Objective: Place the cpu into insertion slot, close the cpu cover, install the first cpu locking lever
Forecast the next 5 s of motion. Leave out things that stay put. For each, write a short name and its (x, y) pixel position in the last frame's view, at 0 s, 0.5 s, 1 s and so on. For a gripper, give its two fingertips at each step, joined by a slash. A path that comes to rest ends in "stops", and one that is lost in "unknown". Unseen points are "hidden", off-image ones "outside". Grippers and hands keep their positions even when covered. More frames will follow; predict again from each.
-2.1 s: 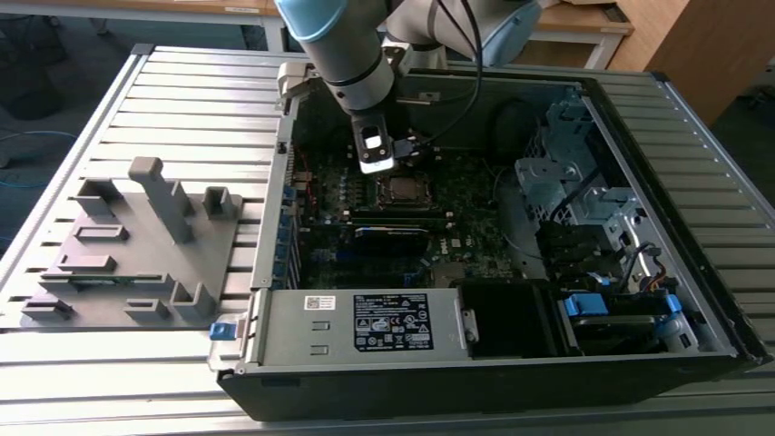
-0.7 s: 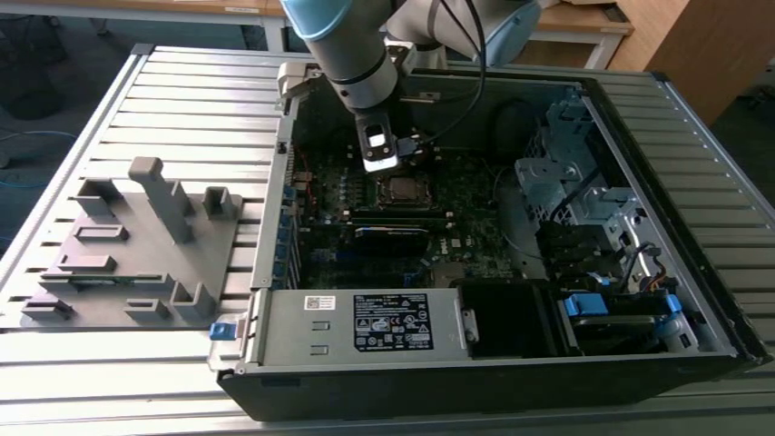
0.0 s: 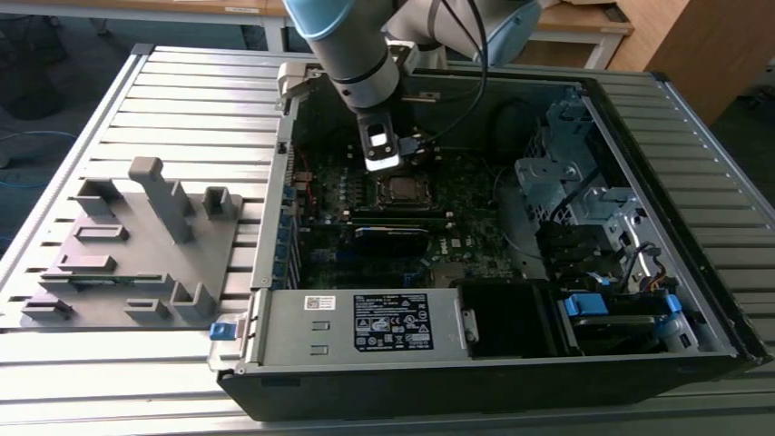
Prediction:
gripper: (416, 169)/(416, 169) (417, 169)/(417, 169) (418, 169)/(418, 169) (418, 165)/(418, 165) (419, 159)/(419, 159) (420, 158)/(419, 158) (415, 160)/(415, 160) (407, 164)/(407, 164) stops

